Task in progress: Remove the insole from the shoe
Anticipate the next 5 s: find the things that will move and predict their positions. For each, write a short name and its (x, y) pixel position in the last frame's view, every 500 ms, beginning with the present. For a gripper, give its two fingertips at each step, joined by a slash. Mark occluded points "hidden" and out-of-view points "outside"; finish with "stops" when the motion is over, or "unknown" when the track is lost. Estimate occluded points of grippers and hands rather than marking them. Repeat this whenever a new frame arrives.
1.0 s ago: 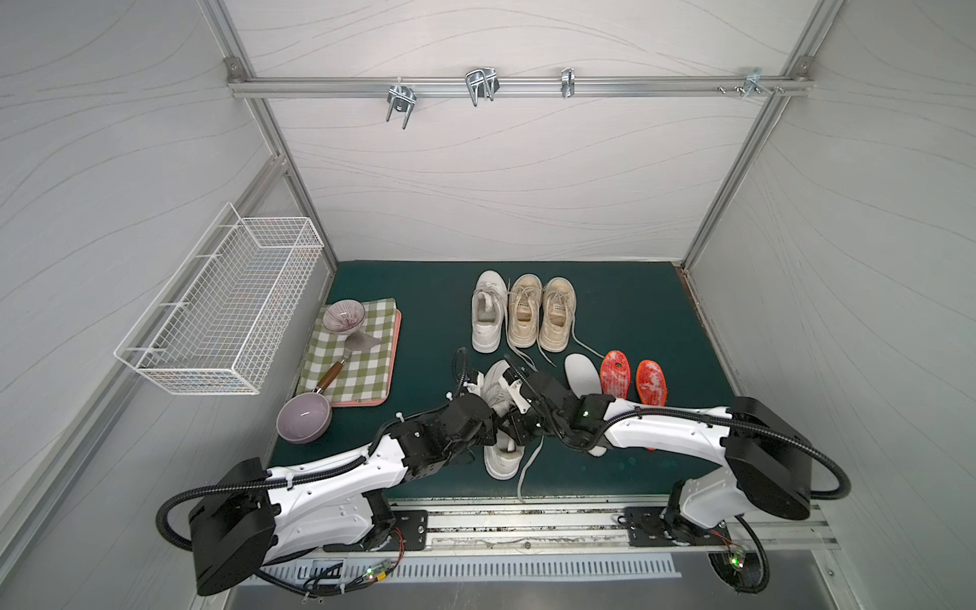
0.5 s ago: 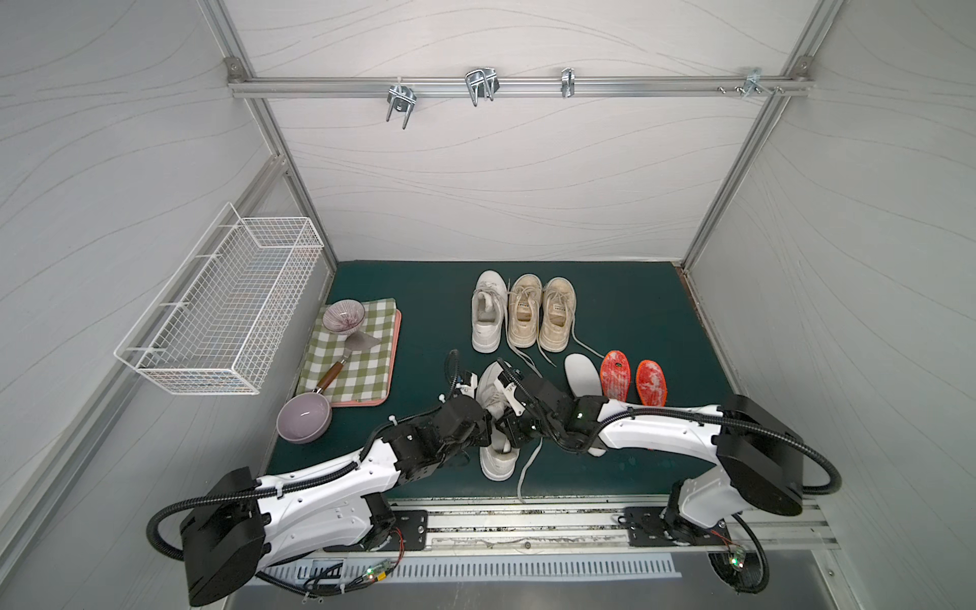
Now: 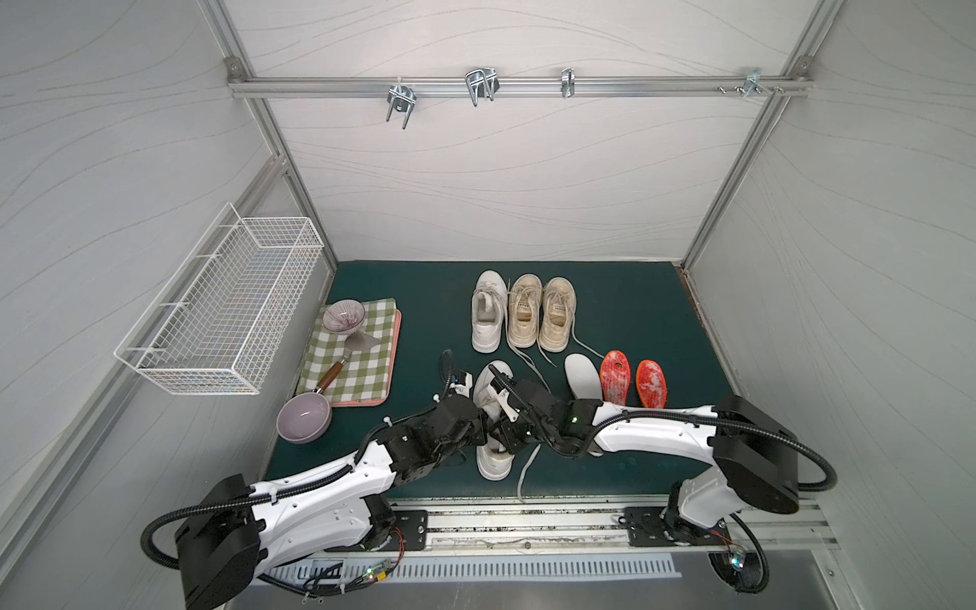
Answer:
white sneaker: (494, 421) (493, 421) (500, 415) (491, 414) (482, 413) (460, 417) (447, 381) (447, 328) (450, 313) stops
white insole: (494, 425) (494, 425) (502, 421) (508, 416) (513, 414) (539, 400) (555, 398) (554, 409) (549, 421) (538, 413) (535, 401)
left gripper: (488, 433)/(480, 432) (486, 433)/(479, 432) (490, 430)/(483, 429) (486, 430)/(478, 429) (479, 431)/(471, 430) (457, 433)/(449, 432) (444, 391)/(436, 391) (445, 330)/(437, 330) (450, 308)/(442, 308) (445, 310)/(439, 296) (435, 361)/(425, 343)
right gripper: (494, 430)/(500, 439) (497, 427)/(502, 435) (500, 415)/(505, 421) (513, 406)/(516, 411) (522, 403)/(525, 408) (546, 401)/(549, 405) (560, 407)/(563, 412) (560, 420)/(563, 425) (557, 432)/(560, 436) (546, 421)/(549, 427) (540, 409)/(543, 413)

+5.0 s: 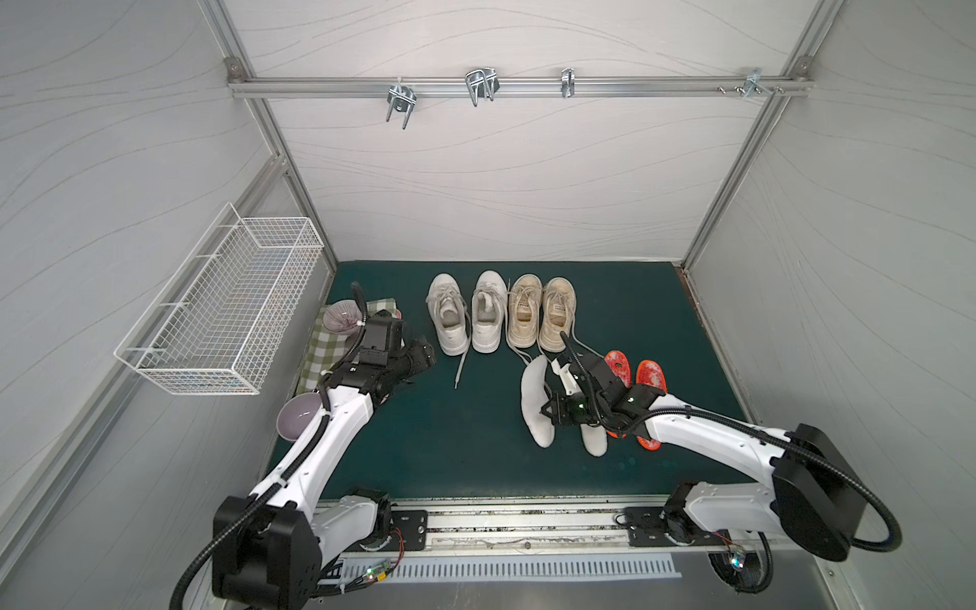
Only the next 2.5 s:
left gripper: (435, 361)/(425, 343) (444, 382)/(437, 362) (432, 378)/(424, 357) (412, 374)/(406, 355) (416, 374)/(411, 357) (419, 371)/(414, 354)
right gripper: (540, 409)/(543, 413) (557, 411)/(562, 422) (573, 369)/(581, 392) (612, 346)/(613, 368) (617, 355)/(616, 374) (615, 353)/(615, 371)

